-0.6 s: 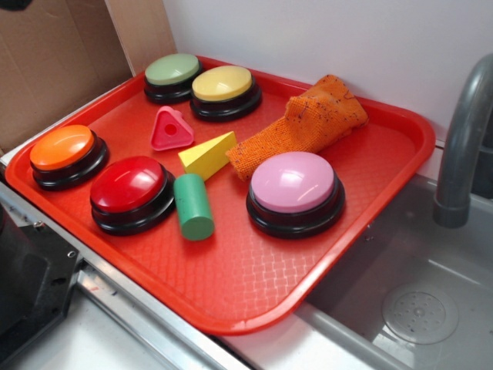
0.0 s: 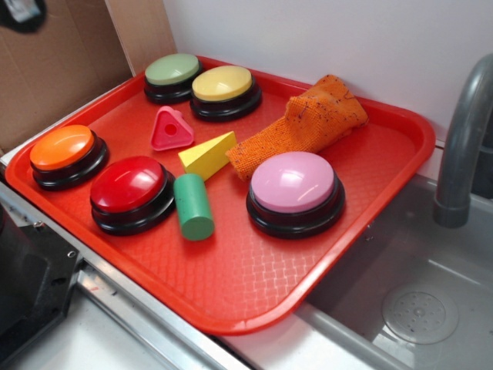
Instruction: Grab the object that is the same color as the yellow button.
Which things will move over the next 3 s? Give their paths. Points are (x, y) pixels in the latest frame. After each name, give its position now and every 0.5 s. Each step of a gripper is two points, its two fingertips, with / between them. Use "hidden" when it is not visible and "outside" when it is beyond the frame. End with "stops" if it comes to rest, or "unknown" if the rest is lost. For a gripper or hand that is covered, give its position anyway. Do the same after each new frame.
yellow wedge block: (207, 156) (207, 156) (207, 156) (207, 156) (197, 120) (185, 75) (177, 48)
robot's right gripper: (10, 16)/(46, 27) (120, 97)/(154, 110) (178, 134)/(213, 151) (193, 161)/(228, 179) (196, 161)/(218, 173) (184, 120)/(209, 129) (174, 8)/(204, 8)

